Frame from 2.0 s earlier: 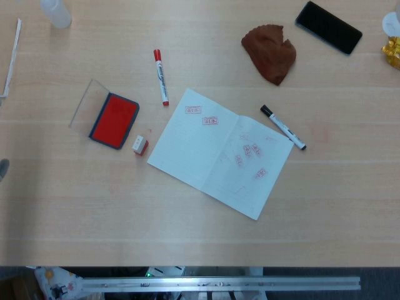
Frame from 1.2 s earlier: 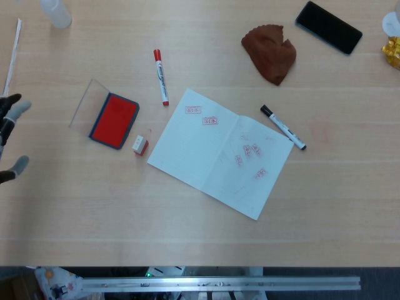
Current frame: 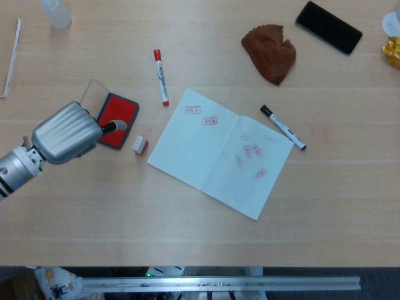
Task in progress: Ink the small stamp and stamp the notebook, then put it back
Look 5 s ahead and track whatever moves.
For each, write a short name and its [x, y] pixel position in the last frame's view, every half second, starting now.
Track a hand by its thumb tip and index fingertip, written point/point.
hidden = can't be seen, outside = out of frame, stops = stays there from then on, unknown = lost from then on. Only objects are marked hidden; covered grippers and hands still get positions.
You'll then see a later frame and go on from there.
small white and red stamp: [140, 146] [140, 146] [140, 146] [140, 146] [140, 146] [135, 147] [132, 148] [132, 148] [135, 147] [139, 147] [140, 147]
five-fingered robot hand: [96, 144]/[125, 126] [117, 145]/[132, 133] [123, 145]/[142, 134] [130, 143]/[149, 132] [133, 145]/[151, 134] [129, 148]/[144, 139] [127, 151]/[142, 142] [129, 149]/[147, 140] [133, 148]/[151, 137] [136, 147]/[154, 134] [135, 149]/[152, 139]

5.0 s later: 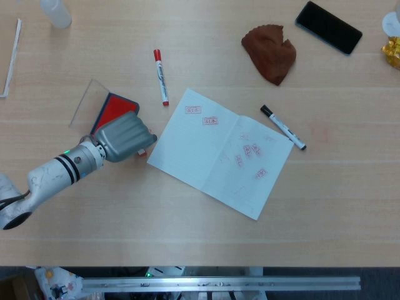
small white and red stamp: [140, 147] [140, 147] [139, 147] [139, 148] [139, 149] [139, 148] [138, 128] [128, 120] stops
five-fingered robot hand: [135, 149]/[152, 139] [135, 149]/[151, 139] [134, 149]/[149, 141] [134, 150]/[148, 142] [134, 150]/[148, 142] [134, 149]/[148, 140] [133, 129]/[147, 120] [123, 121]/[137, 112] stops

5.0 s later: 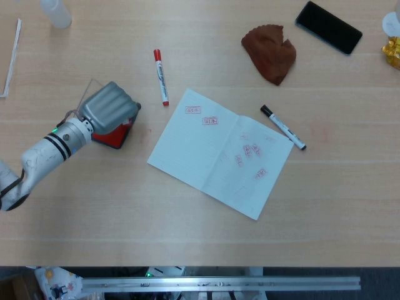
small white and red stamp: [126, 119] [150, 137] [169, 150] [169, 151] [166, 152] [166, 152] [164, 151] [148, 146] [142, 151] [167, 164] [176, 163]
five-fingered robot hand: [121, 119]/[134, 111] [145, 138]/[158, 130] [164, 151]/[178, 144] [164, 152]/[178, 146] [161, 153]/[175, 147] [161, 154]/[176, 148] [159, 153]/[173, 146] [143, 148]/[156, 140] [137, 153]/[150, 145] [162, 165]/[175, 158] [171, 165]/[185, 158]

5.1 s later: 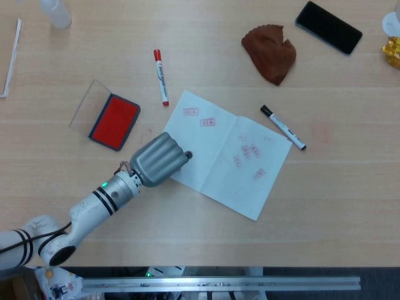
small white and red stamp: [177, 163] [177, 164] [178, 164] [167, 153] [142, 153] [128, 161] stops
five-fingered robot hand: [172, 164]/[186, 157] [173, 167]/[188, 161] [173, 166]/[188, 160] [162, 155]/[177, 148] [137, 155]/[151, 148] [123, 163]/[136, 155] [122, 165]/[135, 157] [123, 164]/[138, 154] [113, 161]/[134, 143] [63, 145]/[87, 110] [6, 119]/[14, 91]

